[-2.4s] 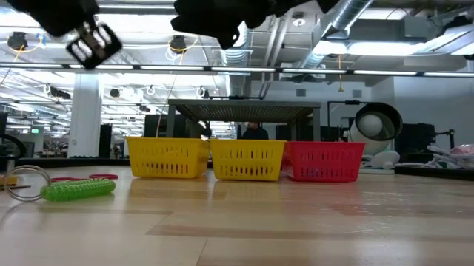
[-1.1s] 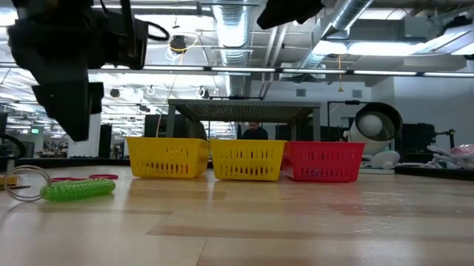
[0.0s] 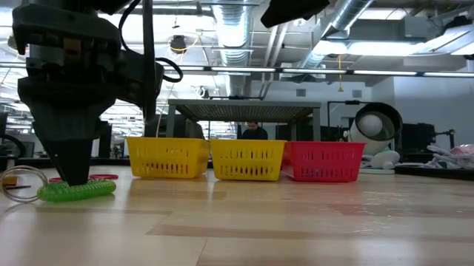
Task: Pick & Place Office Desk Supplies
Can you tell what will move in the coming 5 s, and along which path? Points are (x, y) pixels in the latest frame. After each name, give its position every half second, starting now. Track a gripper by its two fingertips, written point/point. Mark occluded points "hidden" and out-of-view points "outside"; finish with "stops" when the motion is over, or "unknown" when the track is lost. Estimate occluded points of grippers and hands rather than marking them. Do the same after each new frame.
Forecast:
green coil keychain with metal ring: (64, 188) (57, 188) (99, 128) (140, 88) (170, 126) (176, 152) stops
robot's left gripper: (86, 193)/(87, 188) (88, 203)/(89, 202) (115, 164)/(115, 164) (143, 71)/(143, 71) (168, 116)/(169, 116) (177, 144)/(177, 144) (186, 145)/(188, 145) (187, 122)/(194, 117) (165, 51)/(166, 32) (94, 74)/(83, 50) (76, 133)/(77, 124)
robot's right gripper: (273, 12)/(265, 25) (273, 12)/(265, 25) (278, 8)/(269, 21) (278, 15)/(270, 26) (277, 17)/(269, 27) (274, 24)/(267, 33) (273, 23)/(267, 32) (275, 23)/(268, 32) (277, 26)/(270, 34) (276, 26)/(269, 35) (271, 23)/(265, 32)

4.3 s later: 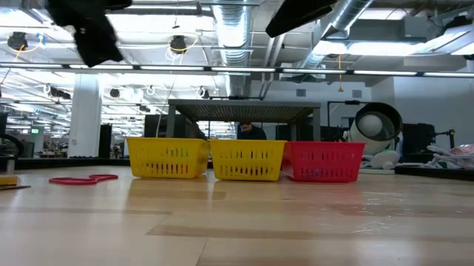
red cord loop: (83, 179) (83, 179) (83, 179) (83, 179) (83, 179) (83, 179) (83, 179) (82, 179) (75, 168) (78, 128) (100, 93)
robot's left gripper: (124, 57)/(115, 32) (80, 113)/(80, 99) (82, 139)/(87, 131) (68, 158)/(73, 154) (67, 177)/(72, 175) (63, 181)/(68, 181) (62, 181)/(63, 182) (56, 183)/(56, 183) (57, 150)/(57, 150) (104, 66)/(104, 66) (124, 11)/(124, 11)
robot's right gripper: (277, 26)/(270, 35) (271, 23)/(265, 32) (271, 23)/(265, 32) (272, 23)/(265, 33) (271, 23)/(265, 32) (271, 22)/(264, 32) (271, 22)/(264, 32) (271, 22)/(265, 32) (271, 22)/(265, 32) (249, 14)/(246, 24) (214, 7)/(215, 26)

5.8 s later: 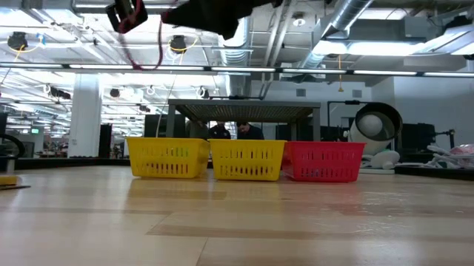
red cord loop: (142, 38) (148, 38) (154, 38) (172, 39) (215, 37) (259, 76) (291, 110) (307, 125) (317, 145) hidden hidden
robot's right gripper: outside/(164, 20) outside/(159, 10) (157, 1)/(157, 2) (159, 6)/(159, 6) (180, 19)/(180, 19) (246, 45)/(246, 45) (287, 91)/(287, 91) (307, 109)/(307, 109) (317, 150)/(317, 150) (315, 158)/(315, 158) (317, 159)/(314, 157)

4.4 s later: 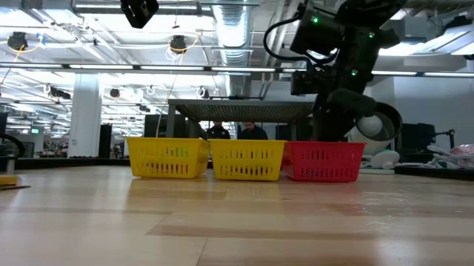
robot's left gripper: outside outside outside outside (163, 8)/outside (135, 25)/outside (8, 59)/outside outside outside outside outside
robot's right gripper: (315, 158)/(315, 158) (317, 159)/(315, 157) (315, 159)/(311, 154) (317, 140)/(311, 134) (306, 115)/(301, 112) (244, 20)/(241, 33) outside outside outside outside outside

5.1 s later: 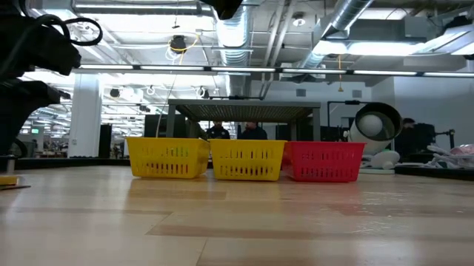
flat yellow crayon box: (1, 182) (1, 182) (1, 182) (1, 182) hidden hidden hidden hidden hidden (19, 188) (34, 183)

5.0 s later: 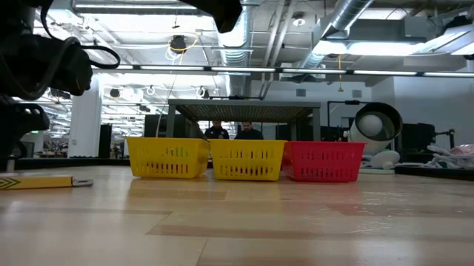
flat yellow crayon box: (34, 183) (34, 179) (34, 177) (34, 177) (34, 177) (34, 177) (34, 177) (35, 177) (36, 175) (33, 165) (29, 154)
robot's left gripper: outside (7, 135)/outside (39, 114)/(23, 86) (50, 110)/(29, 80) (60, 114)/(22, 82) (31, 139)/outside (23, 140)/outside (26, 158)/outside (18, 178)/outside (15, 178)/outside (12, 174)/outside

